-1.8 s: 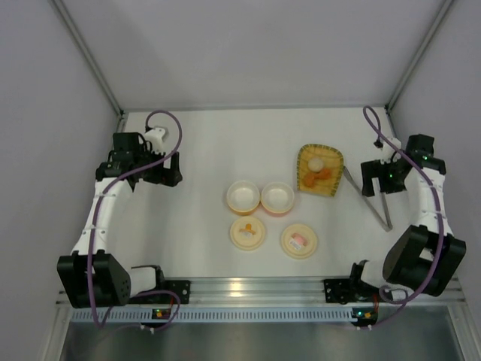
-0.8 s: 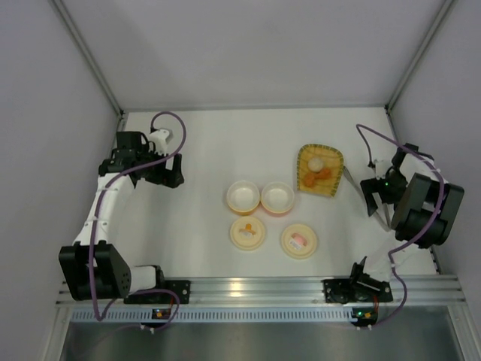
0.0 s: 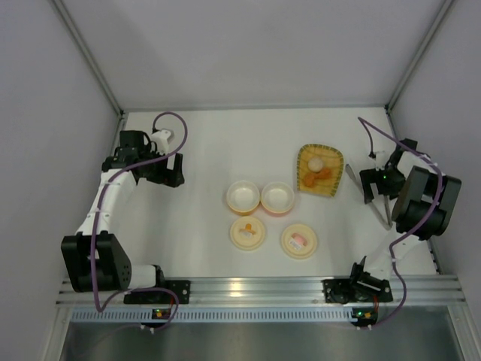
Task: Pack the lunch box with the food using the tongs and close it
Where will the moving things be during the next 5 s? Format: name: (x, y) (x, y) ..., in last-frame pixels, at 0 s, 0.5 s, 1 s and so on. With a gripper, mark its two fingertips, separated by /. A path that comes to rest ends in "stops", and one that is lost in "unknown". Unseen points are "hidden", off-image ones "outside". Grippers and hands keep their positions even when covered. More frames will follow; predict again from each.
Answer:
metal tongs: (374, 193) (377, 188) (379, 180) (388, 172) (394, 165) (386, 157) (365, 162) (354, 164) (347, 163) (343, 163) (342, 164)
robot's right gripper: (365, 202)/(389, 199) (369, 197)/(386, 194) (368, 193)/(381, 191) (379, 182)/(392, 180) (391, 175)/(403, 173) (387, 162)/(399, 156) (355, 172)/(364, 164) (349, 175)/(357, 168) (343, 170)/(351, 164) (340, 169)/(348, 164) (338, 173)/(347, 167)

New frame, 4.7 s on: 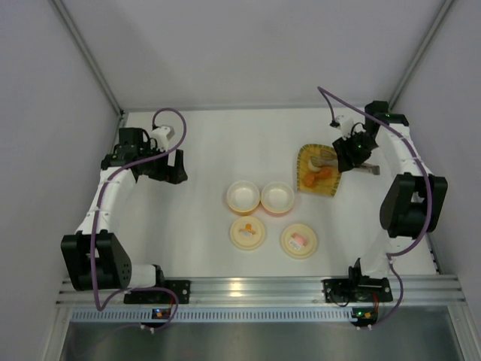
metal tongs: (343, 163) (342, 165) (343, 167) (347, 155) (340, 153) (308, 165) (284, 185) (276, 186) (273, 186) (271, 186) (273, 182)
round white bun: (316, 164) (315, 164) (315, 164) (315, 154) (307, 150) (271, 166) (247, 191) (247, 193) stops
robot's right gripper: (339, 171)/(347, 165) (338, 175)/(346, 169) (341, 173)/(345, 170) (343, 161)/(346, 159) (337, 158)/(340, 155) (307, 169)/(309, 166) (283, 190)/(284, 186) (276, 190)/(277, 187) (272, 192)/(273, 188) (271, 194)/(273, 186) (270, 190)/(273, 182)

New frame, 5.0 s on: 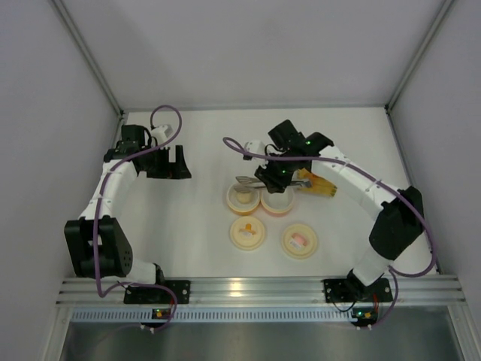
metal tongs: (271, 183) (315, 162) (340, 178) (339, 183) (335, 183) (332, 183) (334, 183) (328, 178) (316, 189) (315, 195) (313, 193)
orange fried drumstick: (308, 180) (308, 180) (308, 180) (308, 180) (308, 180) (308, 179) (310, 177) (296, 169) (280, 186) (280, 195) (281, 194)
robot's right gripper: (269, 191)/(273, 183) (311, 169)/(317, 161) (335, 186)/(345, 178) (333, 192)/(344, 185) (330, 191)/(341, 185) (327, 190)/(337, 185) (330, 188)/(336, 185) (326, 184)/(331, 179) (313, 195)/(316, 190) (314, 203)/(317, 197) (312, 198)/(315, 193)

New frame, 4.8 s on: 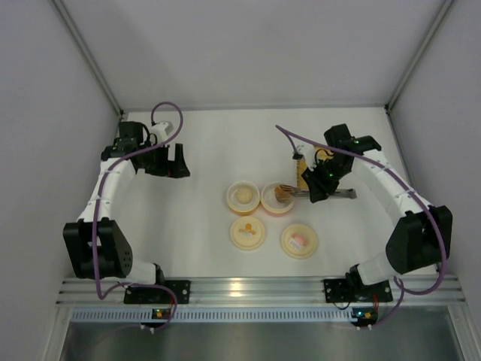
metal tongs: (313, 193) (313, 192) (313, 192) (328, 183) (348, 172) (352, 167) (352, 166) (352, 165) (352, 161) (353, 164) (355, 169)
robot's right gripper: (312, 200)/(315, 195) (311, 199)/(315, 193) (311, 199)/(316, 191) (313, 180)/(320, 173) (346, 176)/(354, 170) (353, 174)/(359, 167) (353, 175)/(357, 167) (353, 176)/(356, 171) (351, 168)/(353, 164) (351, 167)/(354, 163) (351, 182)/(360, 176)

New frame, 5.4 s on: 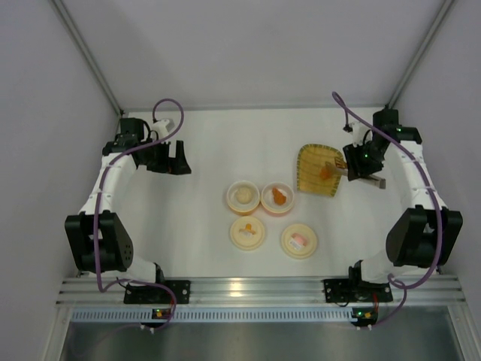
metal tongs: (356, 173) (347, 174) (341, 175) (341, 176) (339, 178) (339, 179) (337, 179) (325, 179) (312, 187) (303, 195) (302, 200)
orange fried chicken piece: (326, 173) (326, 173) (326, 173) (326, 173) (325, 172) (325, 172) (322, 171) (302, 171) (286, 180) (276, 190) (278, 194)
robot's right gripper: (350, 179)/(359, 176) (343, 176)/(353, 174) (334, 179)/(346, 177) (335, 180)/(347, 178) (334, 182)/(345, 181) (333, 184)/(343, 182) (333, 184)/(340, 183) (324, 181)/(330, 179) (302, 191)/(307, 188) (300, 202)/(305, 199) (299, 207)/(303, 205)

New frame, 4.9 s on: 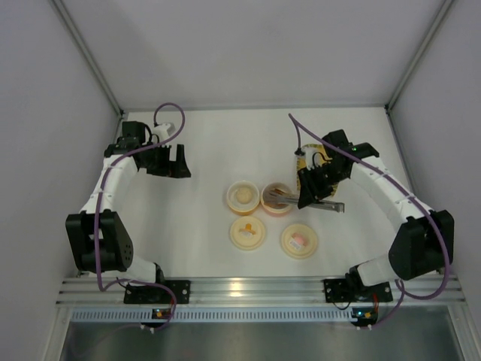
metal tongs: (302, 200) (303, 199) (303, 197) (303, 192) (315, 183) (372, 170) (381, 177) (377, 184) stops
robot's right gripper: (299, 206)/(304, 204) (302, 205)/(306, 203) (302, 206)/(308, 202) (301, 199)/(307, 195) (306, 186)/(311, 184) (369, 167)/(375, 167) (375, 180)/(382, 180) (370, 191)/(384, 189) (366, 191)/(389, 189) (360, 164)/(379, 155) (317, 229)/(326, 215)

